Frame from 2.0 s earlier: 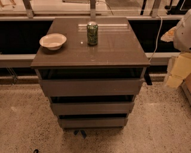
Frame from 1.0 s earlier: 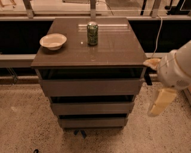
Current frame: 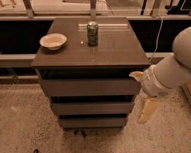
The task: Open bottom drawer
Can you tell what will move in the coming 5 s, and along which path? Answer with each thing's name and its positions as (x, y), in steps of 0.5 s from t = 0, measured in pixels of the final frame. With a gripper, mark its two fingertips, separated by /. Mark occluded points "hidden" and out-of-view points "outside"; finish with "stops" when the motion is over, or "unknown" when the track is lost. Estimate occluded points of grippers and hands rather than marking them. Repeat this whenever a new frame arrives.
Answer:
robot gripper: (130, 75)/(140, 123) (114, 89)/(124, 134) (110, 95)/(118, 138) (109, 97)/(117, 138) (108, 105)/(114, 143) (109, 113)/(112, 149) (110, 118)/(111, 152) (108, 118)/(109, 152) (105, 121)/(107, 152) (103, 123)/(105, 152) (104, 122)/(105, 149)

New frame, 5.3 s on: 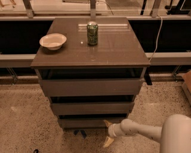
gray drawer: (93, 122) (93, 122) (93, 122) (93, 123) (93, 125) (93, 127) (93, 128) (93, 128) (93, 128) (93, 130) (93, 132)
robot gripper: (104, 120)/(104, 147) (104, 118)/(103, 143) (104, 115)/(103, 139) (103, 117)/(101, 134) (100, 123)/(100, 130) (99, 130)/(99, 142) (100, 129)/(101, 149) (100, 127)/(102, 152) (99, 131)/(100, 149) (99, 135)/(100, 150) (98, 139)/(100, 150)

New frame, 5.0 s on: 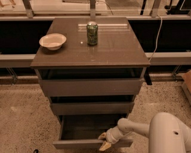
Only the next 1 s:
robot gripper: (98, 139)/(100, 150) (98, 140)/(102, 152) (98, 141)/(105, 152)

